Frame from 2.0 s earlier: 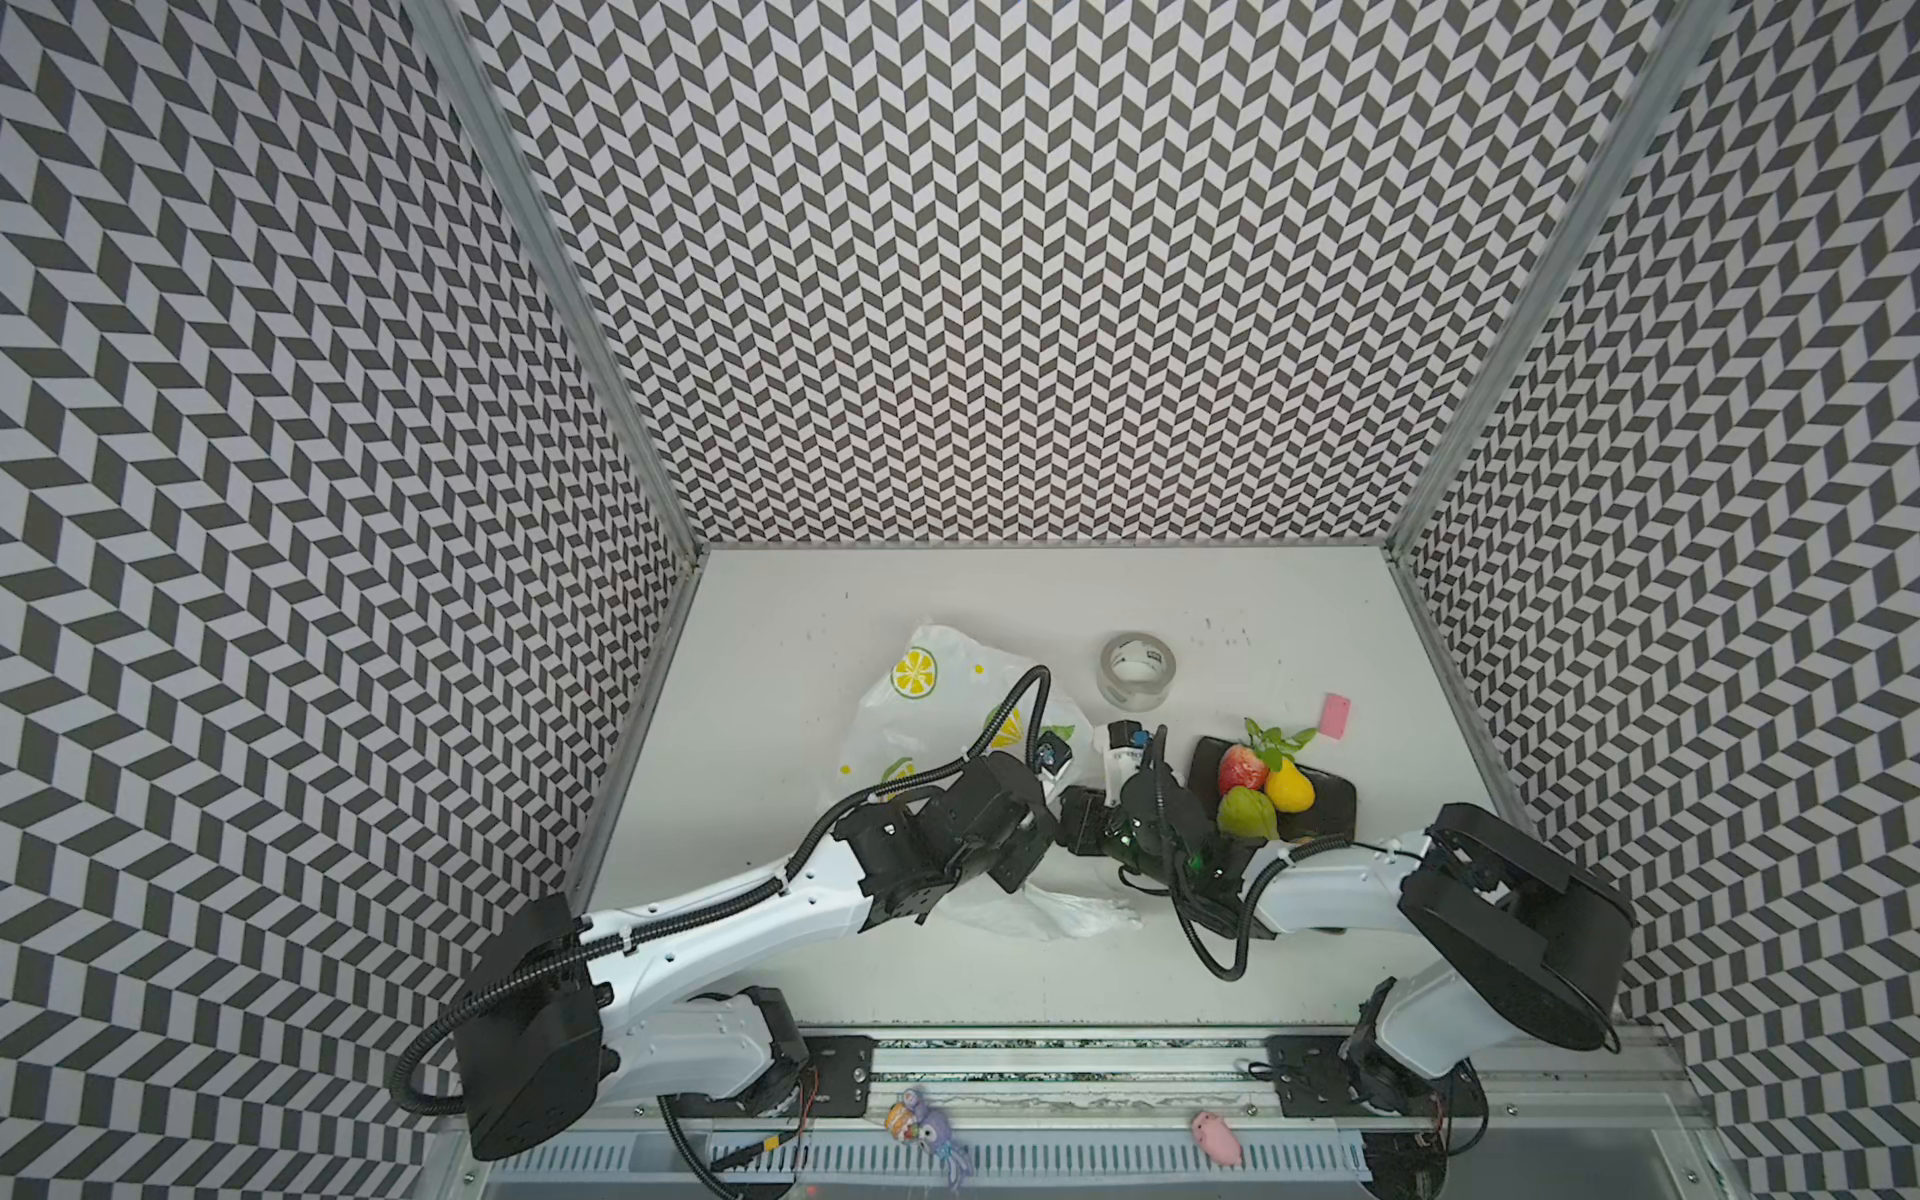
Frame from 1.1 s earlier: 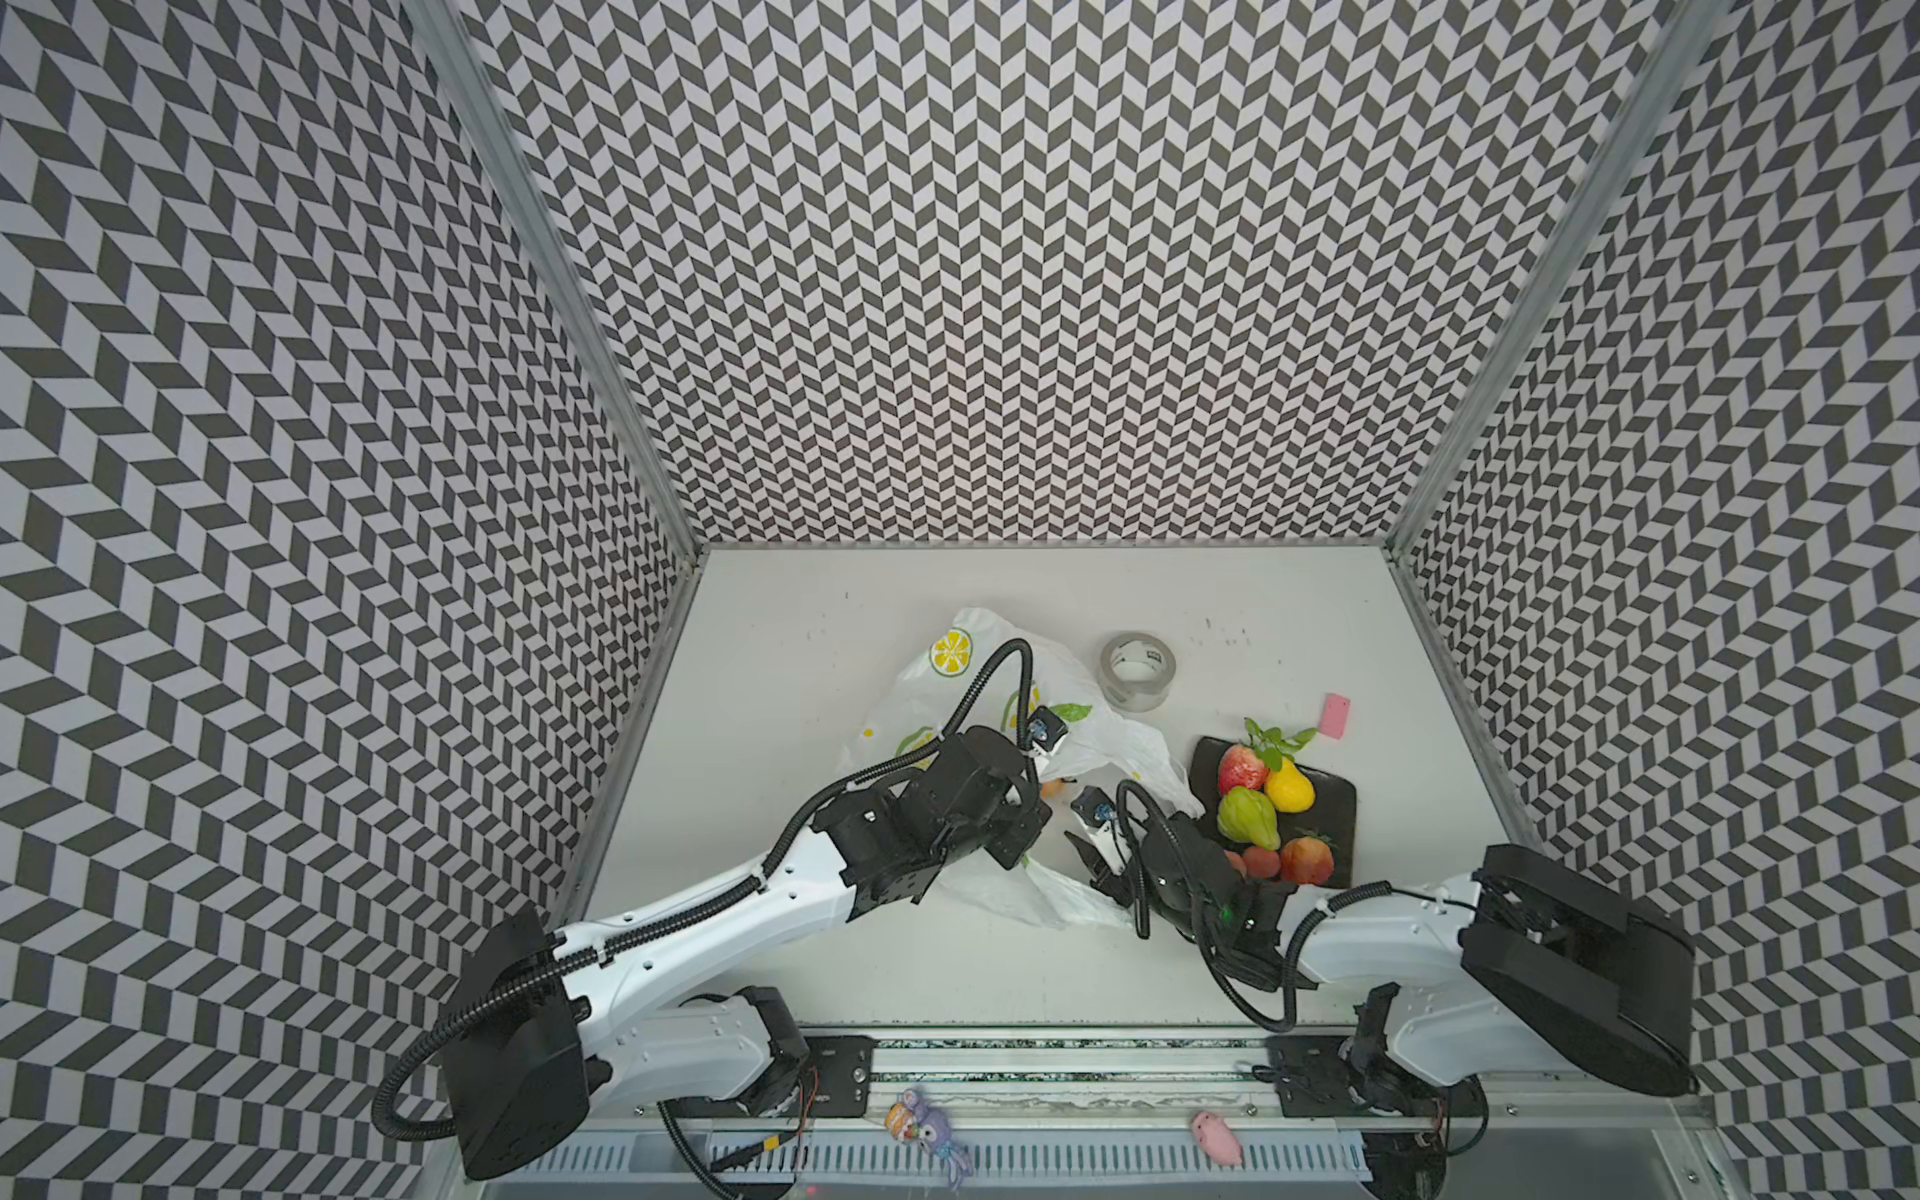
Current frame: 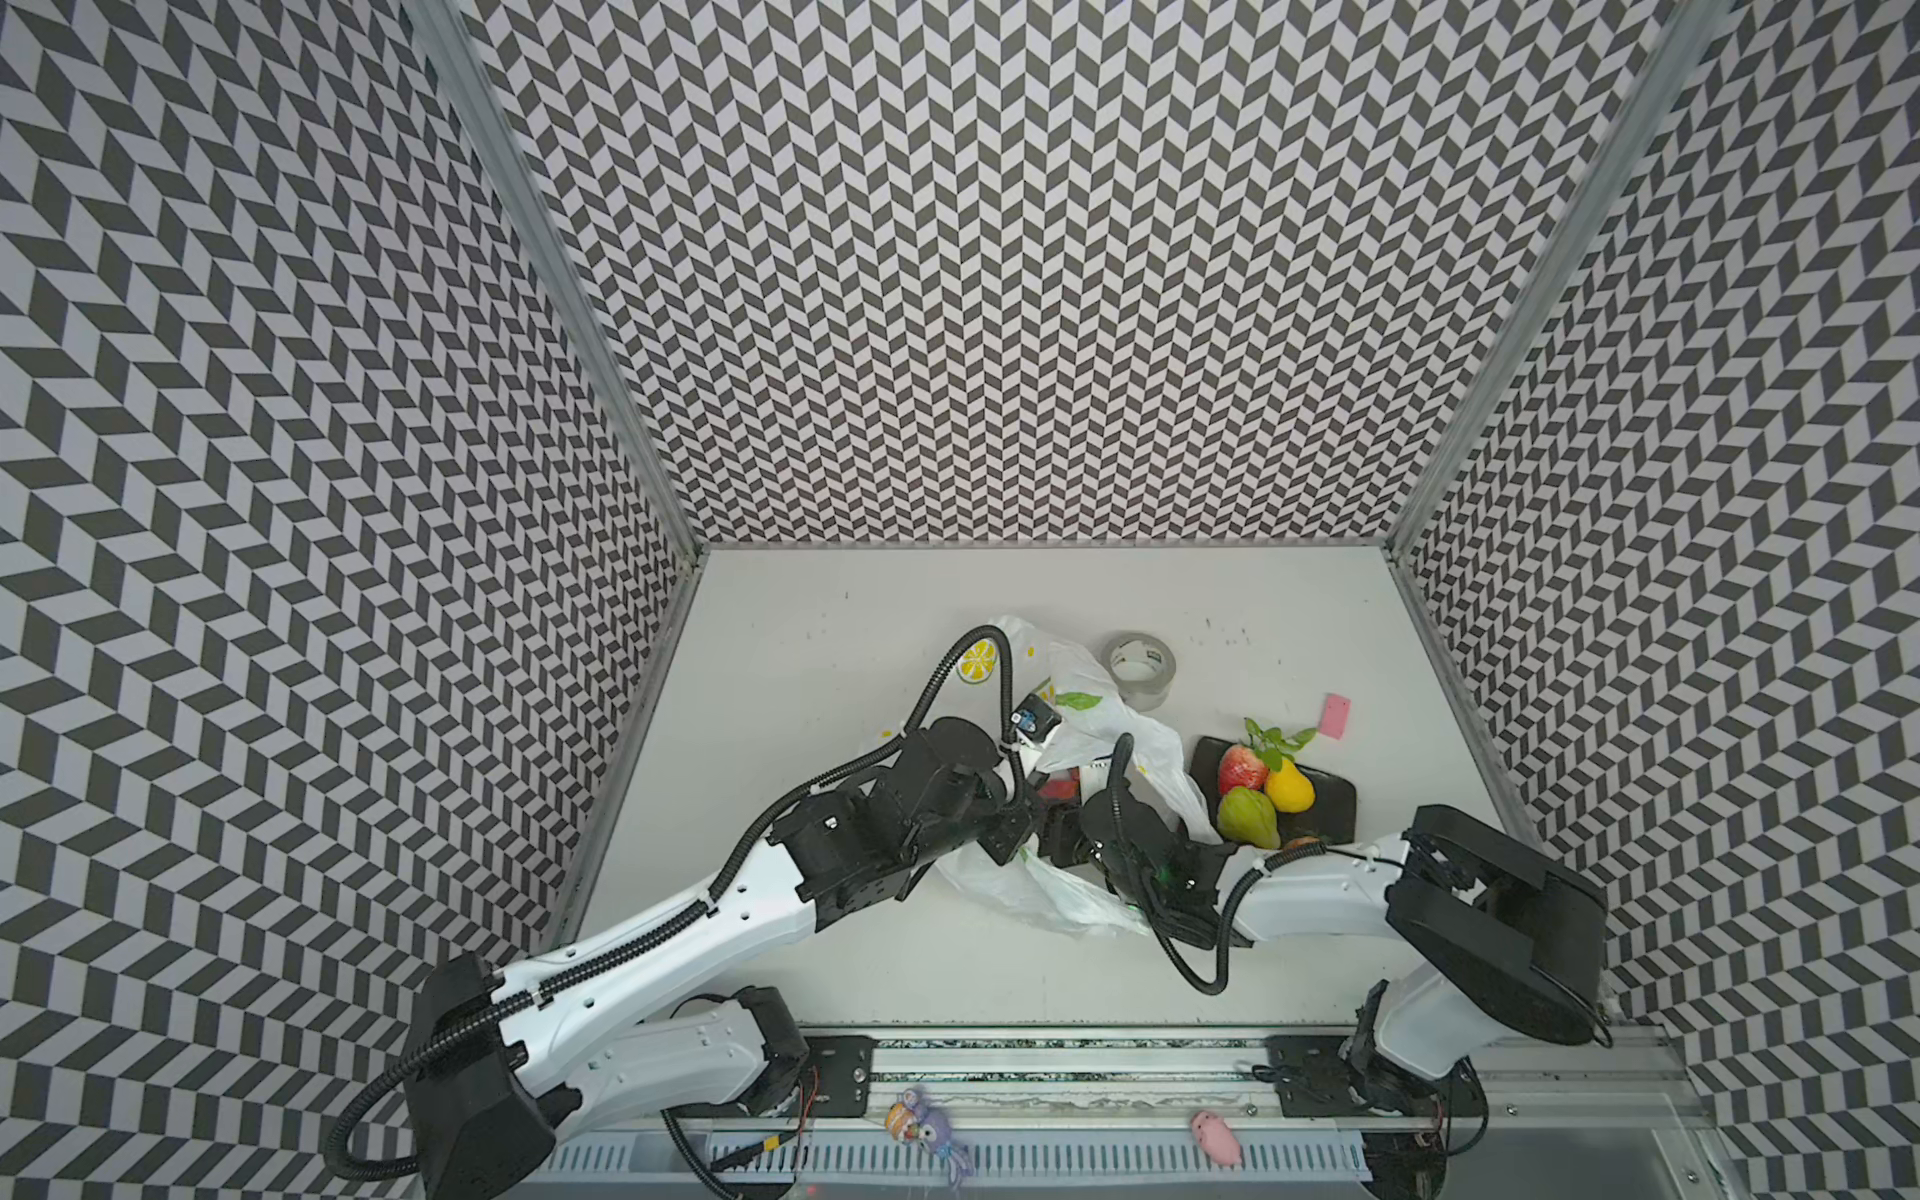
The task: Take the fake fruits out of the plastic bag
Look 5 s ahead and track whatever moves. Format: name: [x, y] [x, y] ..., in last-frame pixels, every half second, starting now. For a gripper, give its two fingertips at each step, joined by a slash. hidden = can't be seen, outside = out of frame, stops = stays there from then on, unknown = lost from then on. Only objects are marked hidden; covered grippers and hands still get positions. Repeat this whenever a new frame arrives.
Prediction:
red fake strawberry: [1059, 789] hidden hidden hidden [1062, 831] [1098, 845] [1184, 860] [1300, 871] stops
right gripper: [1044, 801]/[1038, 843] [1032, 789]/[1029, 825] [1015, 766]/[1008, 801] [1019, 768]/[1012, 805] [1053, 807]/[1050, 852] [1086, 816]/[1094, 867] [1165, 828]/[1180, 877] [1271, 823]/[1295, 863] [1288, 814]/[1313, 848] [1295, 778]/[1306, 812] [1257, 760]/[1236, 793]

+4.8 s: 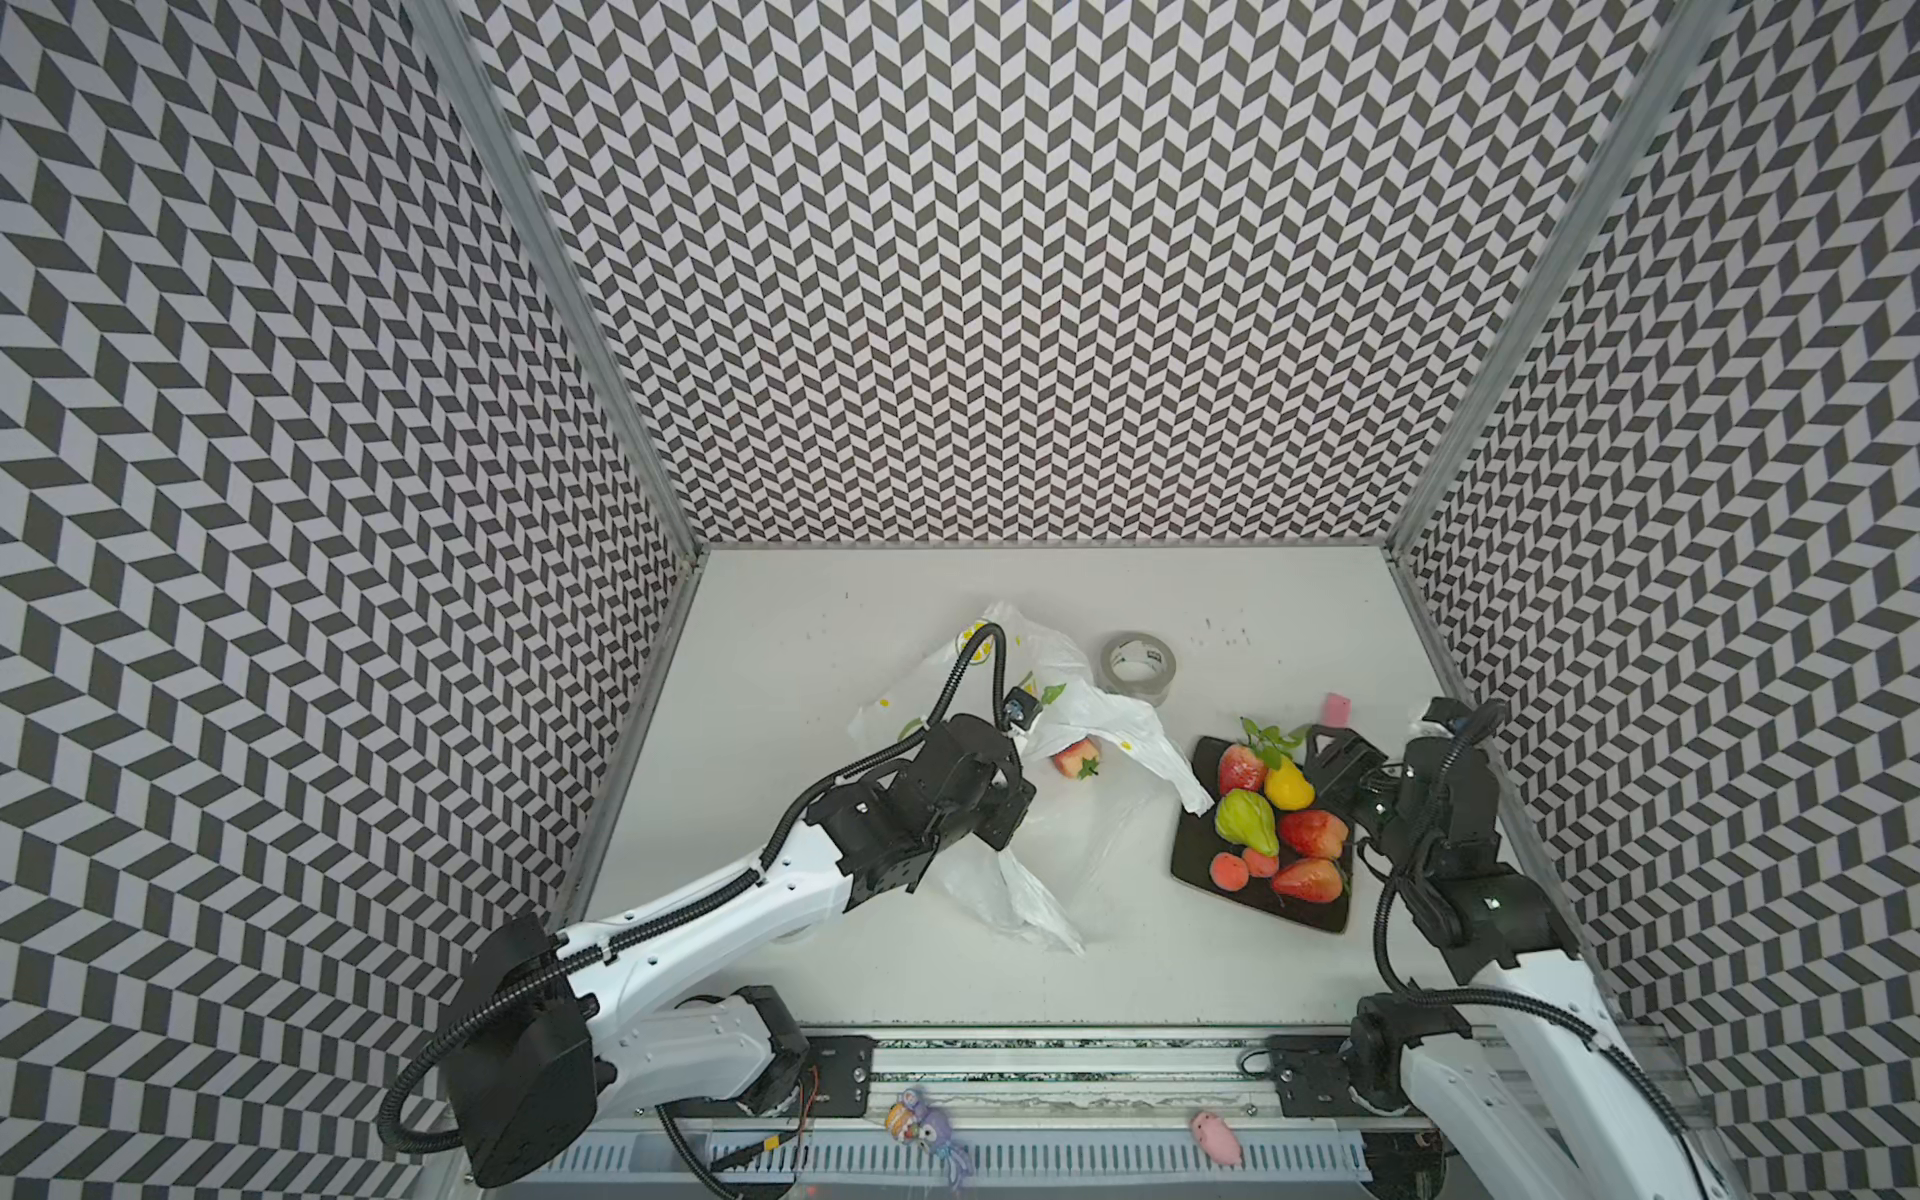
white plastic bag with lemon print: [1014, 765] [1014, 765] [1014, 765] [1014, 765] [1014, 763] [1014, 764] [1014, 760] [1043, 759] stops
right gripper: [1317, 729]/[1302, 765] [1167, 807]/[1137, 834] [1128, 816]/[1094, 843] [1117, 788]/[1079, 810] [1101, 763]/[1078, 790] [1087, 755]/[1073, 785] [1084, 755]/[1073, 785] [1112, 775]/[1072, 805] [1085, 773]/[1052, 796] [1053, 756]/[1026, 783] [1065, 732]/[1035, 765]

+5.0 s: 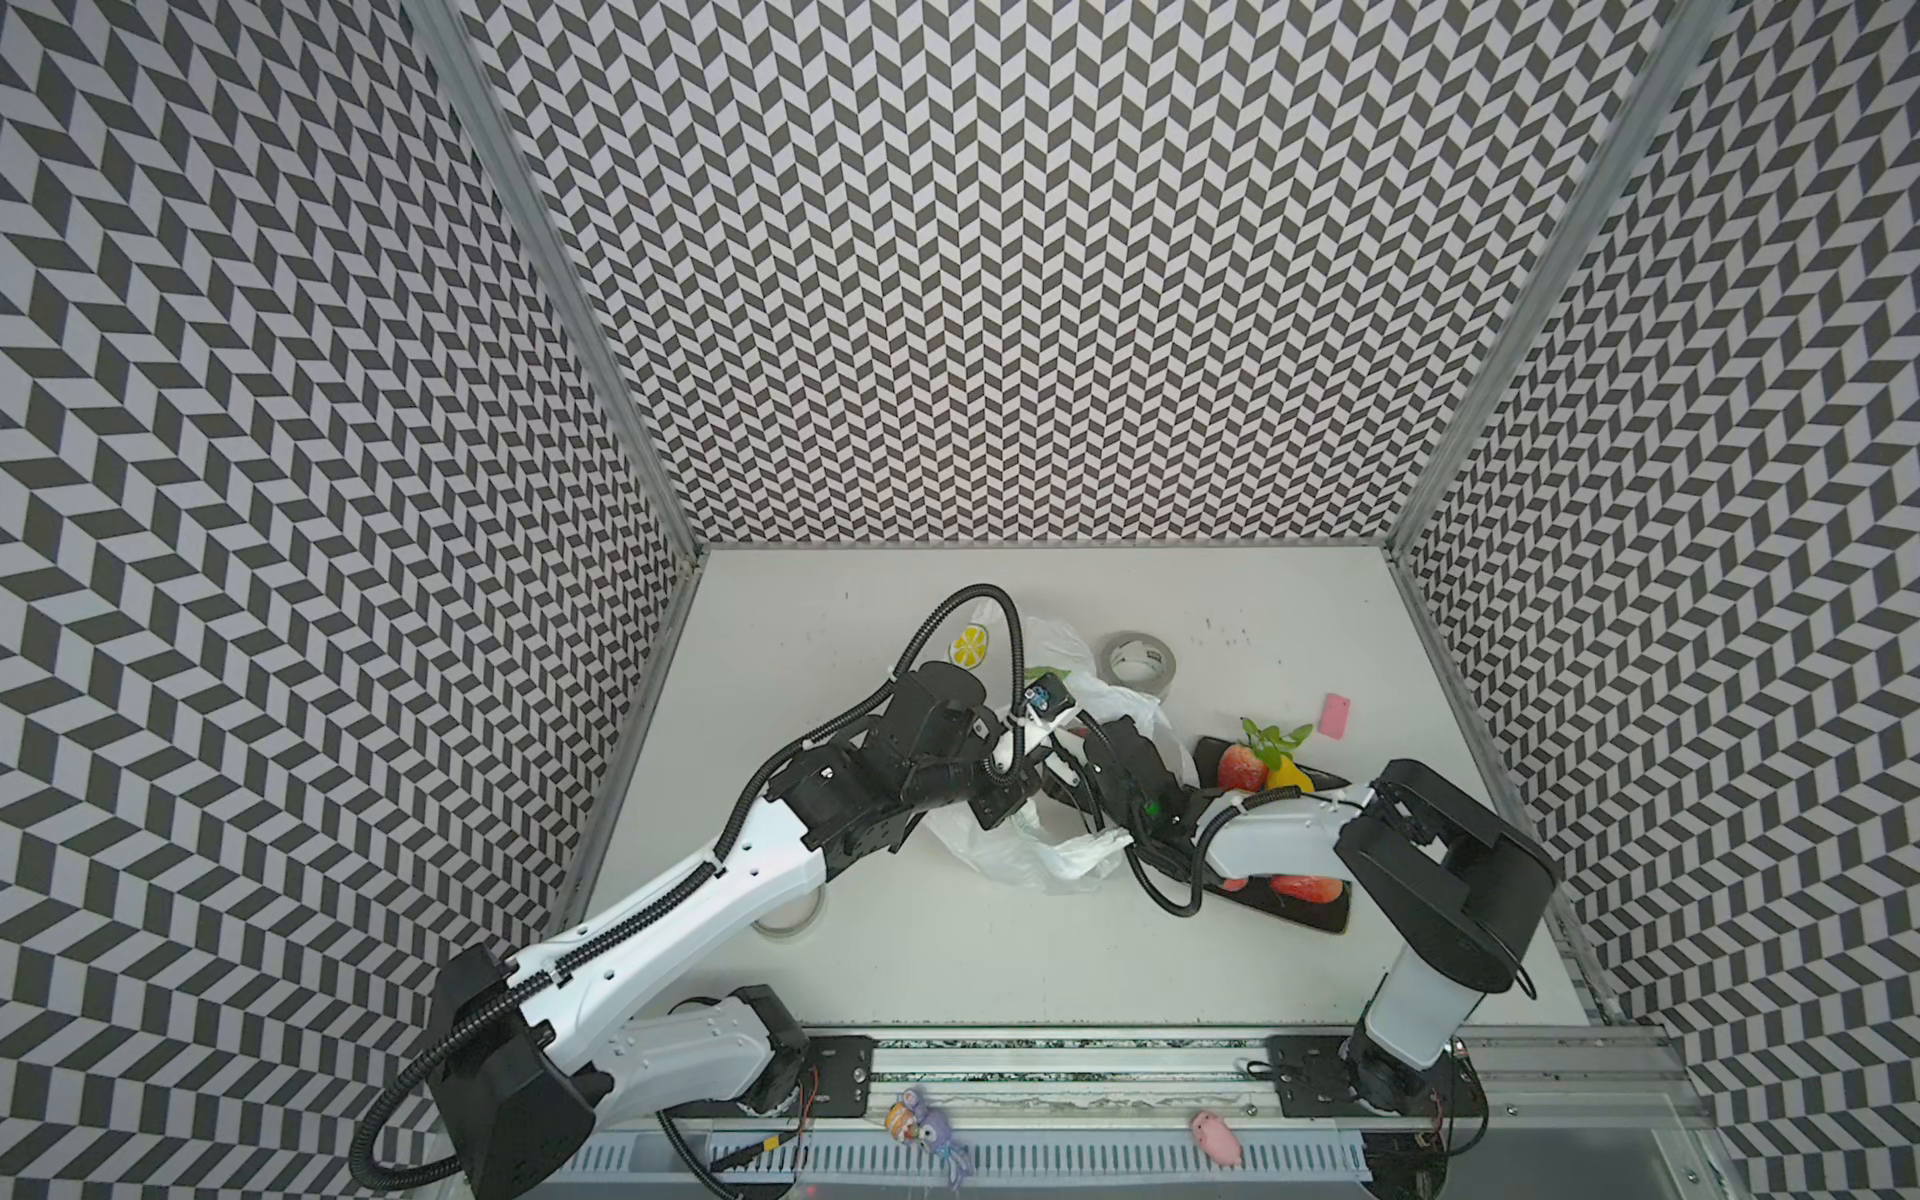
white plastic bag with lemon print: [1041, 753] [1022, 759] [996, 767] [1007, 773] [1019, 774] [1013, 774] [1006, 774] [1022, 779] [1034, 783] [1030, 775] [1037, 768]
left gripper: [1047, 750]/[1041, 759] [1034, 763]/[1028, 772] [1016, 786]/[1010, 795] [1003, 785]/[1013, 816] [992, 751]/[1007, 789] [980, 708]/[986, 735] [968, 666]/[964, 680] [975, 659]/[969, 671] [977, 666]/[971, 678] [973, 663]/[967, 675] [991, 649]/[985, 661]
right gripper: [1065, 732]/[1035, 765] [1050, 723]/[1026, 754] [1064, 785]/[1045, 809] [1059, 817]/[1043, 838] [1057, 803]/[1043, 828] [1074, 791]/[1061, 822] [1092, 779]/[1079, 817] [1128, 775]/[1117, 814] [1151, 768]/[1142, 808] stops

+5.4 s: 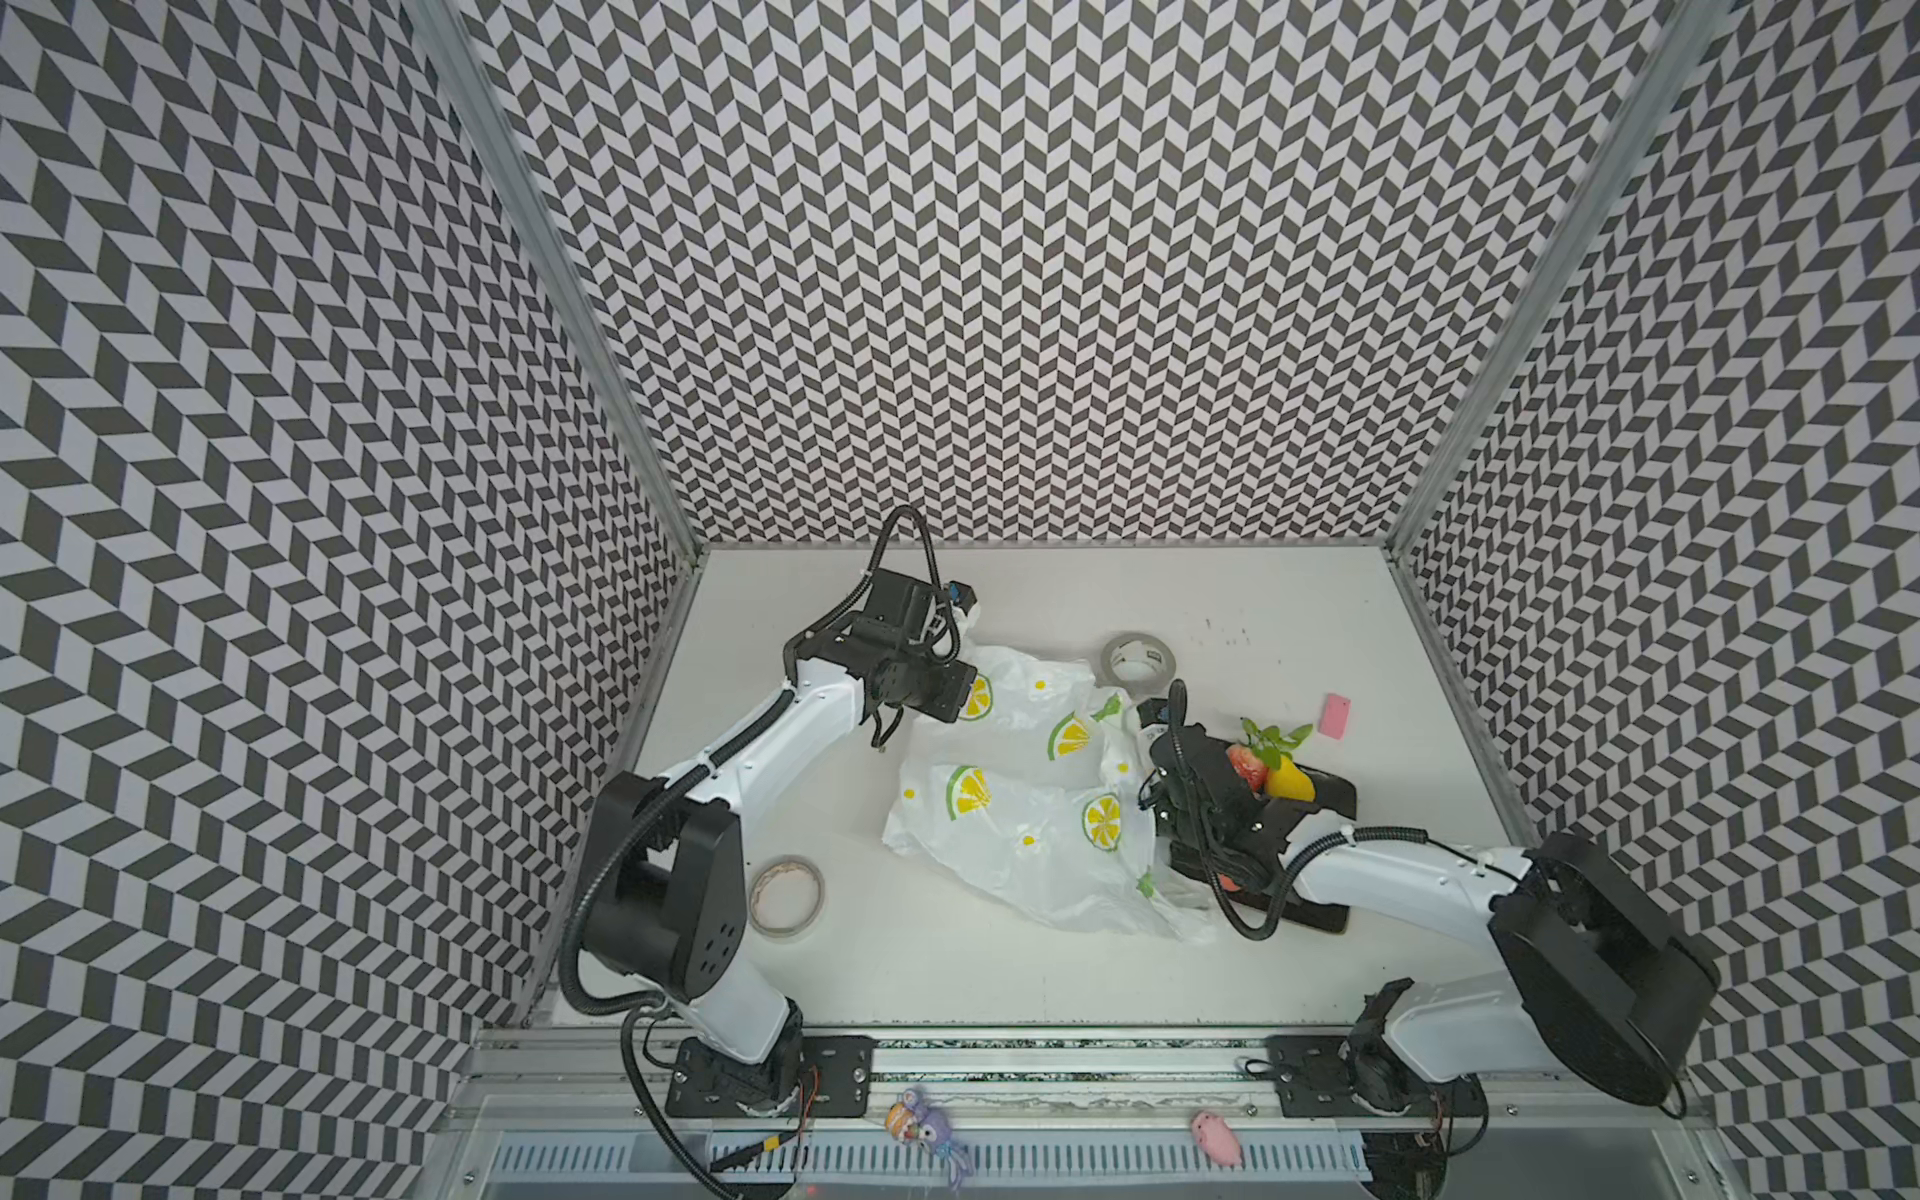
white plastic bag with lemon print: [1035, 792] [1018, 767] [1025, 768] [1018, 771] [1017, 774] [1011, 768] [1009, 754] [1019, 750] [1018, 745] stops
pinkish fake strawberry with green leaves: hidden [1113, 759] [1130, 765] hidden hidden hidden hidden [1302, 825] [1297, 837] stops
left gripper: [978, 684]/[972, 696] [970, 676]/[964, 688] [991, 683]/[983, 695] [993, 681]/[984, 693] [993, 681]/[984, 693] [990, 678]/[981, 690] [977, 664]/[968, 676] [975, 660]/[966, 672] [985, 643]/[973, 665] [995, 620]/[975, 663] [842, 579]/[810, 599]
right gripper: [1149, 765]/[1140, 801] [1121, 782]/[1112, 812] [1127, 749]/[1118, 785] [1122, 739]/[1116, 777] [1098, 741]/[1095, 777] [1092, 741]/[1089, 774] [1167, 781]/[1169, 814] [1279, 797]/[1302, 833] [1290, 781]/[1308, 815] [1327, 685]/[1308, 720] [1312, 686]/[1294, 731]

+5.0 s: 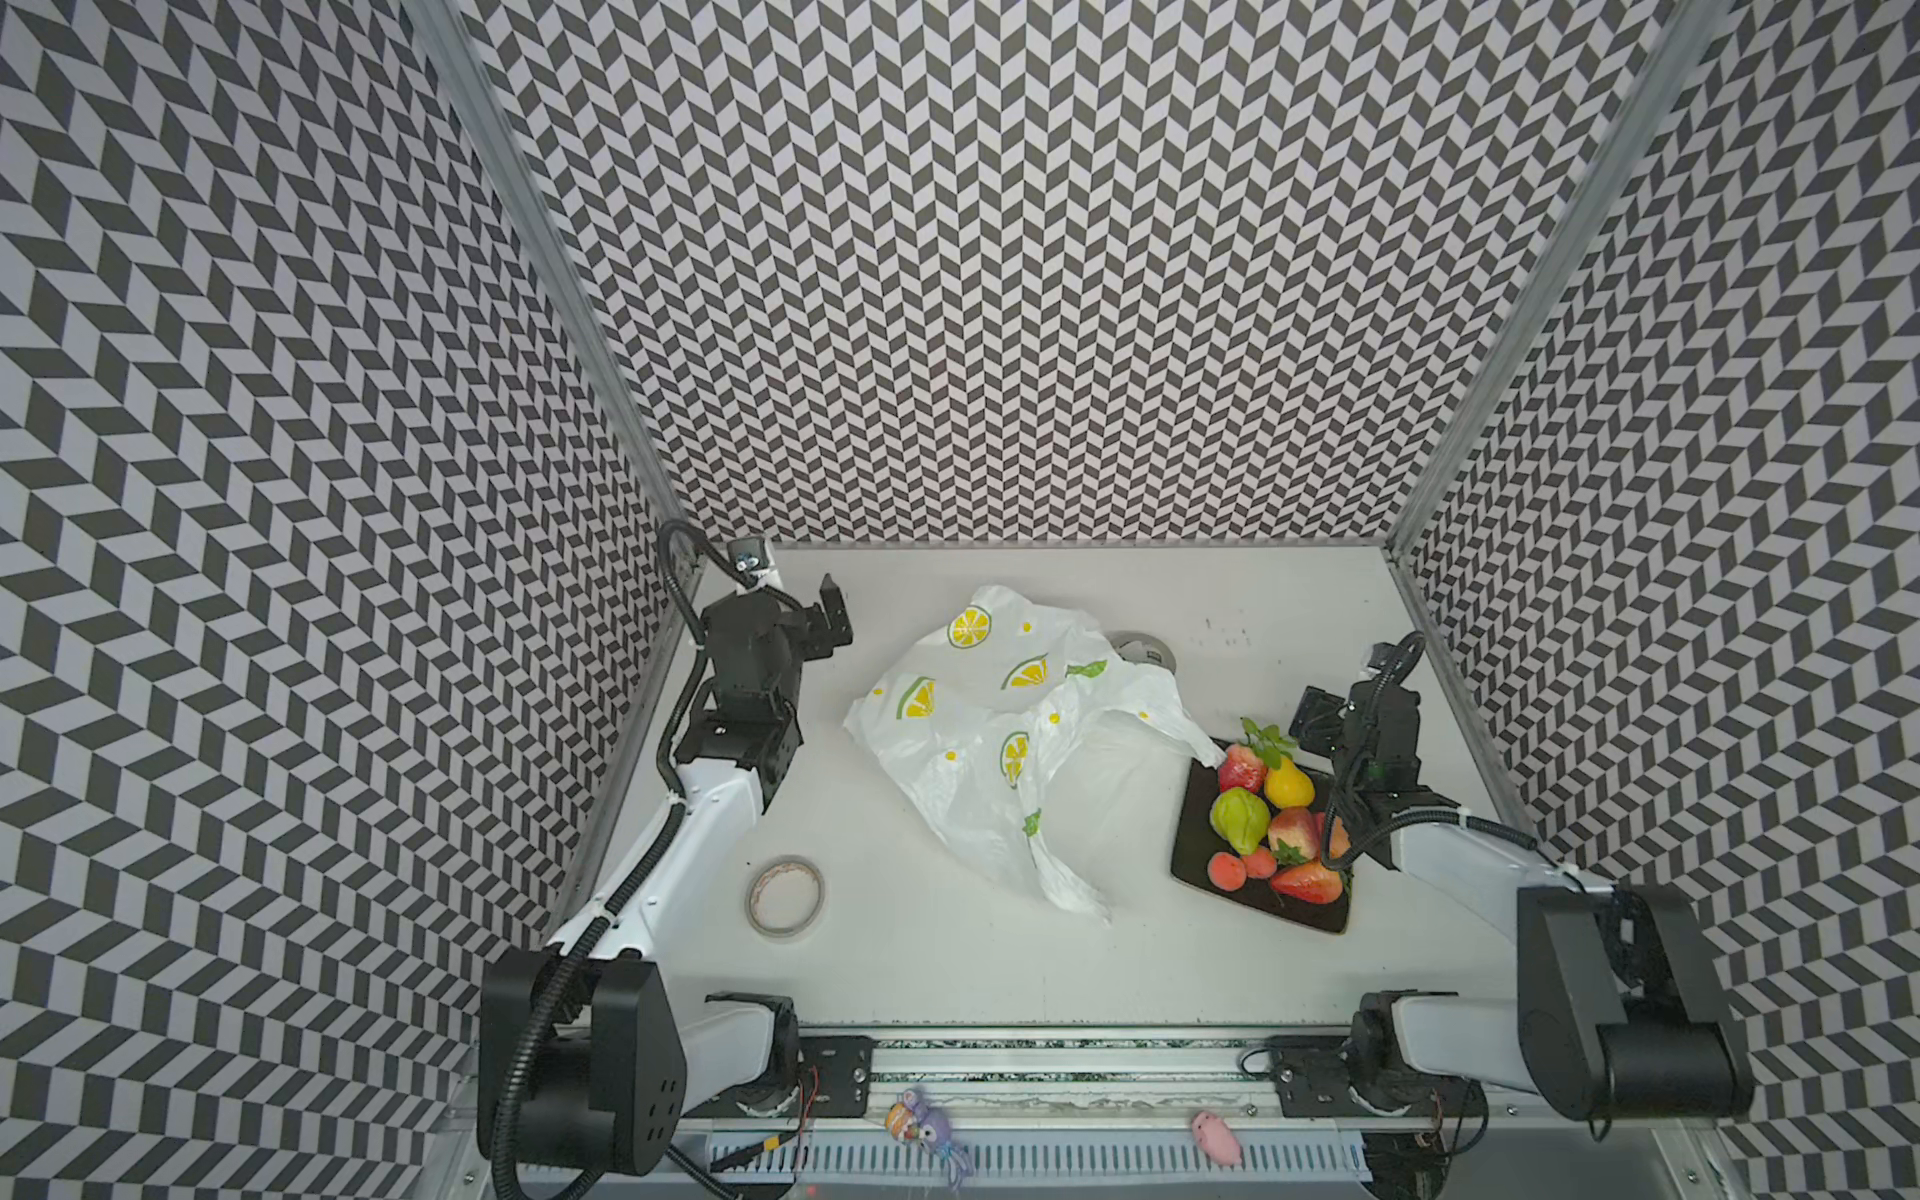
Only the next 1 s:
left gripper: [831, 576]/[798, 594] [807, 699]/[759, 720] [831, 687]/[780, 708]
right gripper: [1311, 687]/[1293, 732] [1263, 693]/[1299, 729] [1266, 684]/[1302, 723]

